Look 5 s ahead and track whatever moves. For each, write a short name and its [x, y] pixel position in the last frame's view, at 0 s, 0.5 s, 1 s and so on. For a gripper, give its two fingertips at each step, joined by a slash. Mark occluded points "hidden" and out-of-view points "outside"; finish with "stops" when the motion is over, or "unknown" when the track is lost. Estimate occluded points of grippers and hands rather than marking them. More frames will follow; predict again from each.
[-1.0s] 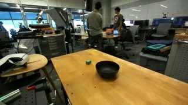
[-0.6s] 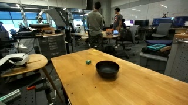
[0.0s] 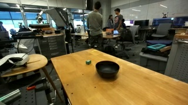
gripper: outside/[90, 9] [102, 2]/[89, 15] [102, 26]/[91, 31] [106, 38]/[95, 41] [105, 45]/[96, 46] [100, 49]/[92, 48] [96, 54]/[89, 53] [95, 58]/[88, 56] [93, 61]/[87, 59] [92, 64]/[86, 61] [90, 64]/[87, 62]

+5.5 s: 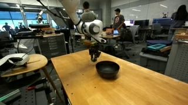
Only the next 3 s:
small green block: [94, 60] [105, 55] [111, 58] [112, 65] [111, 69] [110, 71] [111, 71]
gripper: [95, 61]/[92, 60] [106, 56]/[103, 55] [112, 60]/[109, 58] [112, 67]/[110, 65] [111, 71]/[109, 69] [115, 71]/[111, 65] [120, 64]/[115, 58]

